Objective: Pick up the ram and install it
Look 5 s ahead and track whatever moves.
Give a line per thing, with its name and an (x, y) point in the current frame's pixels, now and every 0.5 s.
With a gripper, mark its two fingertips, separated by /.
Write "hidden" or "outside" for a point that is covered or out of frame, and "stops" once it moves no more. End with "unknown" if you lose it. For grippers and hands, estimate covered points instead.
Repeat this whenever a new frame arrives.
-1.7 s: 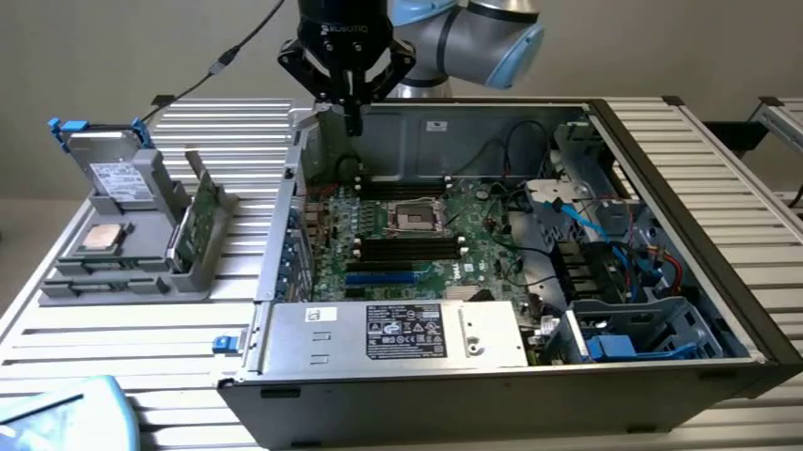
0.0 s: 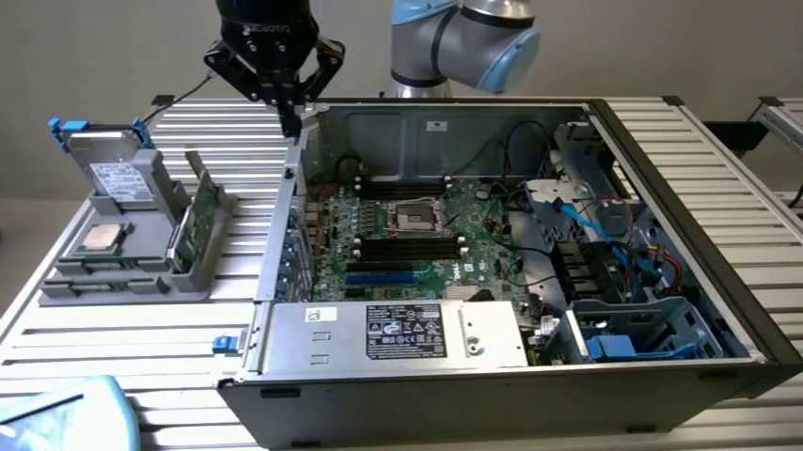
gripper: (295, 129)/(294, 129) (274, 130)/(273, 130) (252, 131)/(252, 130) (231, 132)/(231, 132) (211, 134)/(210, 134) (190, 136)/(189, 136) (169, 139)/(168, 139) (148, 141)/(147, 141) (127, 144)/(127, 144) (106, 146)/(106, 146) (86, 148)/(85, 148)

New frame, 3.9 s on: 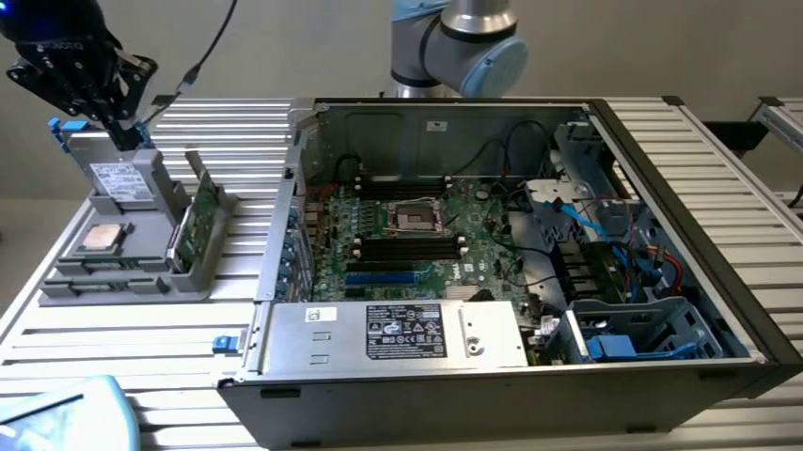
gripper: (131, 143)/(131, 143) (110, 145)/(110, 145) (90, 148)/(89, 148) (81, 148)/(80, 148) stops

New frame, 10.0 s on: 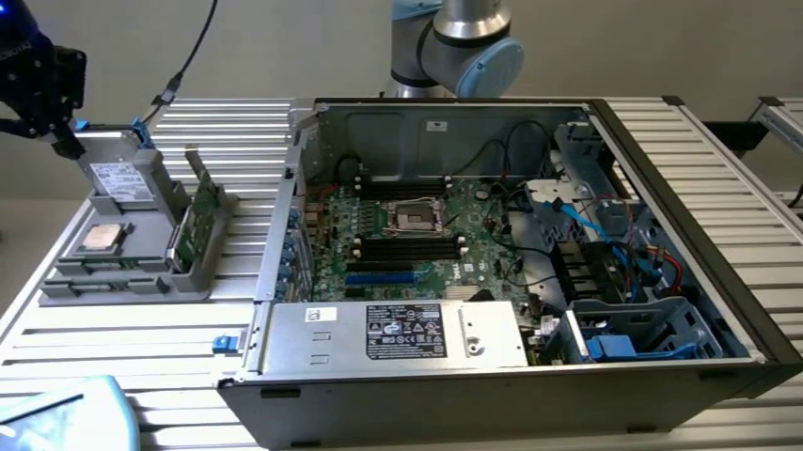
gripper: (73, 152)/(72, 152) (72, 153)/(72, 153) (72, 153)/(71, 153) (71, 153)/(71, 154) (71, 154)/(70, 154) (69, 154)/(69, 155) (69, 154)/(69, 155) (70, 152)/(68, 157) (73, 146)/(64, 163) (74, 150)/(64, 166) (74, 160)/(64, 177)

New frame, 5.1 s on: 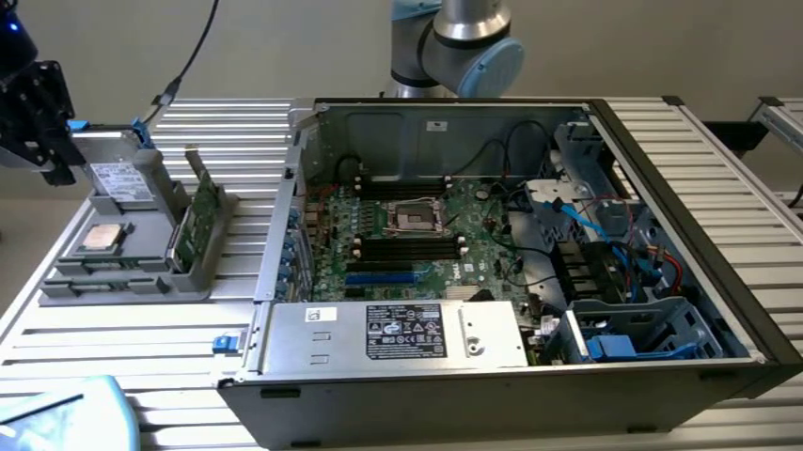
gripper: (73, 163)/(64, 179) (73, 172)/(64, 189) (74, 182)/(65, 199) (75, 190)/(66, 208) (76, 199)/(67, 217) (78, 207)/(69, 225) (80, 215)/(71, 234) (82, 223)/(74, 242) (85, 231)/(76, 250) (87, 239)/(79, 257) (91, 244)/(83, 263)

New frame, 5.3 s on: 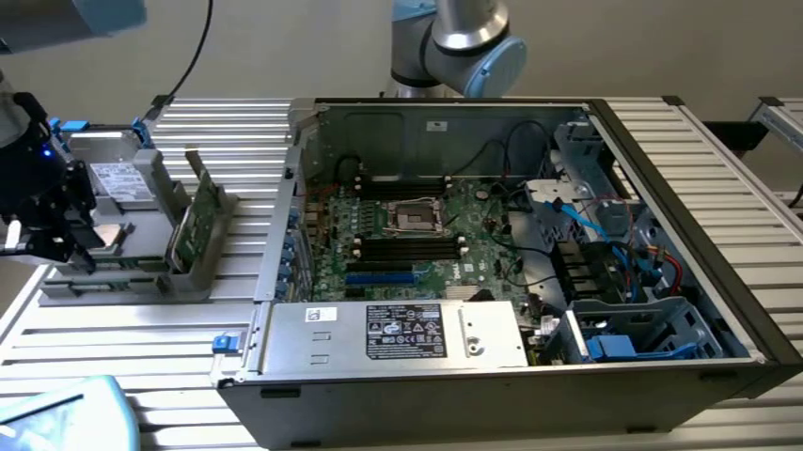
gripper: (94, 247)/(85, 265) (98, 252)/(89, 270) (101, 256)/(93, 275) (105, 261)/(97, 279) (108, 265)/(101, 283) (112, 269)/(104, 287) (115, 273)/(108, 291) stops

